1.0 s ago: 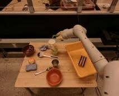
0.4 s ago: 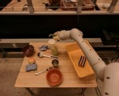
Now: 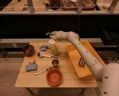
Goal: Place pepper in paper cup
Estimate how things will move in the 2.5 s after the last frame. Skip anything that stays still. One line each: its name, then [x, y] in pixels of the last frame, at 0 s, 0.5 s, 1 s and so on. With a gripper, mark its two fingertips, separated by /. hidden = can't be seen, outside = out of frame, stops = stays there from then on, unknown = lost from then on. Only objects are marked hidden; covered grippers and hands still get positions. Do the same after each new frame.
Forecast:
robot's right gripper: [52, 35]/[52, 36] [52, 34]/[52, 34] [52, 33]/[51, 34] [51, 33]/[51, 34] [51, 33]/[51, 34] [52, 31]/[49, 37]

